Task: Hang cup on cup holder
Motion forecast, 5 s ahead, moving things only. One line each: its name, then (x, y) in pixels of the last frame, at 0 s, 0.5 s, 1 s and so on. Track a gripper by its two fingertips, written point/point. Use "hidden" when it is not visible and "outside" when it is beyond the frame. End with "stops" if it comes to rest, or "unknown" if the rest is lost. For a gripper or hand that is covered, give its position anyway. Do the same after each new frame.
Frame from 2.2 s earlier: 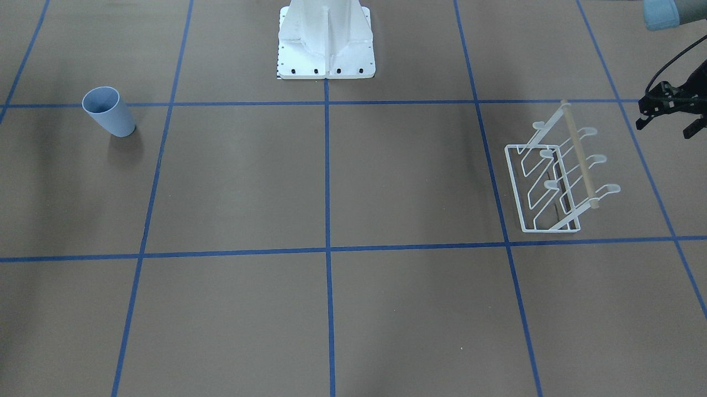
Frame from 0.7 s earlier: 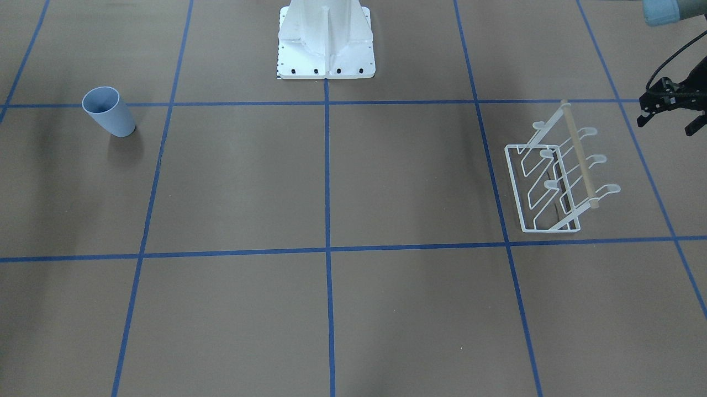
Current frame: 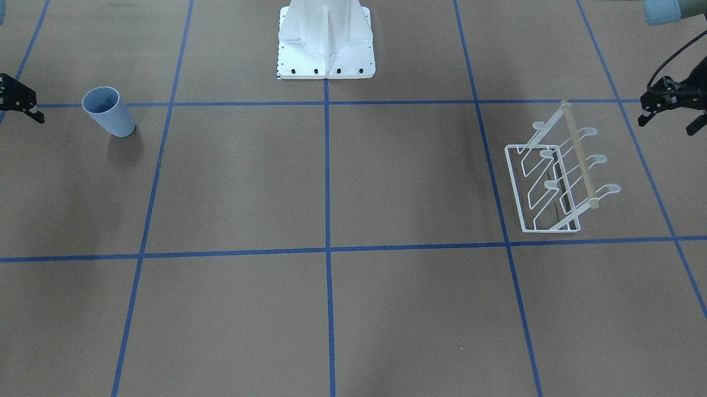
light blue cup: (109, 111) (109, 111) (109, 111) (109, 111) (107, 108) (105, 105) (145, 111) (202, 121) (252, 128) (277, 121) (301, 113)
robot's left gripper: (687, 133)/(642, 124) (686, 133)/(641, 124) (686, 133)/(641, 124) (687, 132)/(642, 123) (687, 132)/(642, 123) (686, 132)/(641, 123) (674, 142)/(629, 130) (632, 169)/(587, 151) (529, 181)/(490, 166) (470, 169)/(435, 153) (412, 145)/(386, 126)
robot's right gripper: (38, 121)/outside (83, 116)/(42, 133) (93, 103)/(57, 121) (99, 106)/(65, 123) (100, 111)/(91, 116) (88, 110)/(86, 111) (116, 129)/(115, 130) (205, 141)/(203, 142) (254, 127)/(252, 128) (275, 123)/(273, 125) (290, 124)/(289, 125)

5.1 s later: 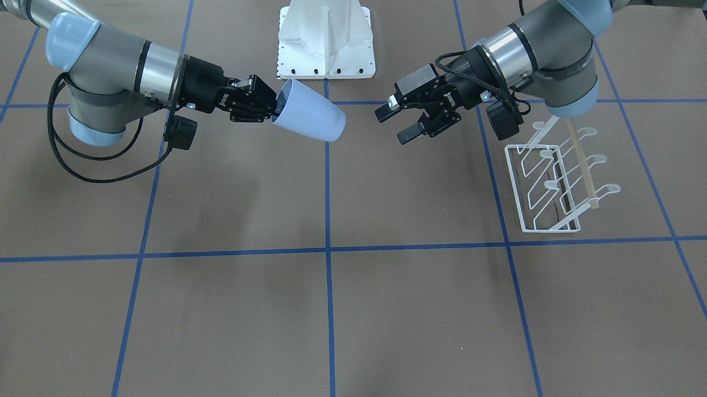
light blue cup: (308, 111) (311, 95) (313, 78) (316, 64) (318, 53) (320, 51) (321, 49) (321, 49) (332, 69) (346, 95) (376, 120)
robot's left gripper: (398, 140)/(377, 120) (378, 132)/(373, 112) (359, 112)/(358, 91) (351, 92)/(354, 67) (345, 84)/(350, 58) (335, 74)/(339, 49) (333, 71)/(337, 45) (332, 69)/(336, 43) (329, 59)/(333, 40) (342, 88)/(344, 70) (396, 133)/(386, 115)
robot's right gripper: (296, 118)/(295, 119) (299, 97)/(299, 98) (303, 80)/(303, 81) (310, 64)/(310, 65) (310, 59)/(310, 60) (313, 57)/(313, 57) (314, 56)/(314, 57) (314, 55)/(314, 56) (312, 52)/(312, 60) (283, 52)/(286, 76) (234, 102)/(229, 136)

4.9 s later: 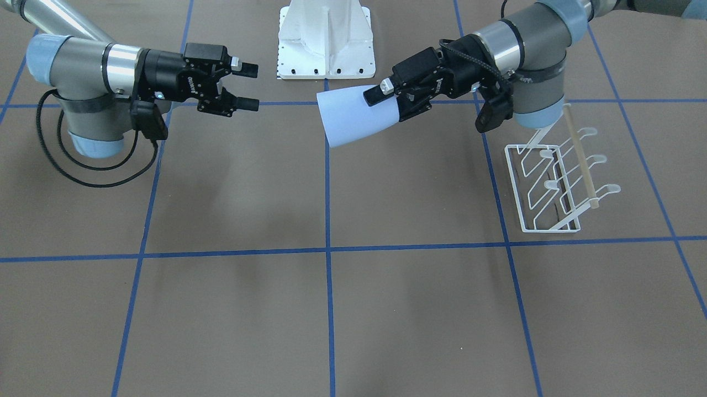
light blue cup: (357, 115) (433, 137) (507, 157) (543, 152) (561, 160) (566, 168) (564, 181) (561, 193) (555, 196) (549, 199) (544, 200)
robot's left gripper: (377, 126)/(371, 107) (455, 154)/(436, 141) (525, 153)/(492, 150) (565, 147)/(526, 147) (595, 153)/(556, 152) (586, 164)/(549, 162) (585, 176)/(549, 174) (584, 188)/(549, 186) (576, 193)/(542, 191) (569, 196)/(535, 193) (580, 189)/(535, 183)
robot's right gripper: (250, 85)/(249, 118) (174, 150)/(157, 182) (69, 198)/(35, 222) (10, 214)/outside outside outside outside stops

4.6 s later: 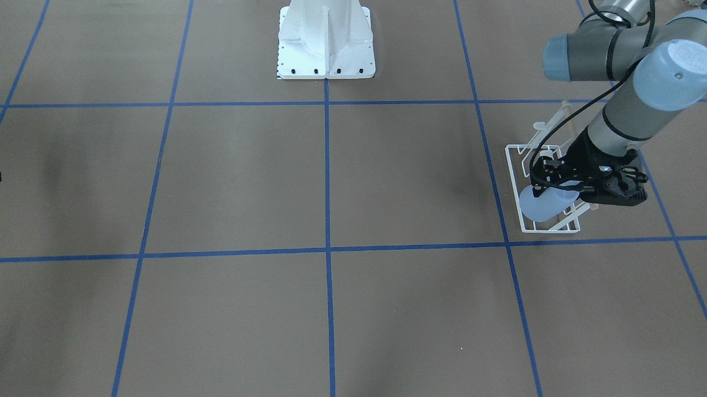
robot's left gripper: (569, 196)/(536, 193) (584, 187)/(539, 182) (639, 174)/(589, 165) outside/(662, 153) outside/(675, 148) outside/(674, 147) outside/(674, 141) outside/(671, 135) outside/(671, 134) outside/(670, 125) outside/(667, 119)

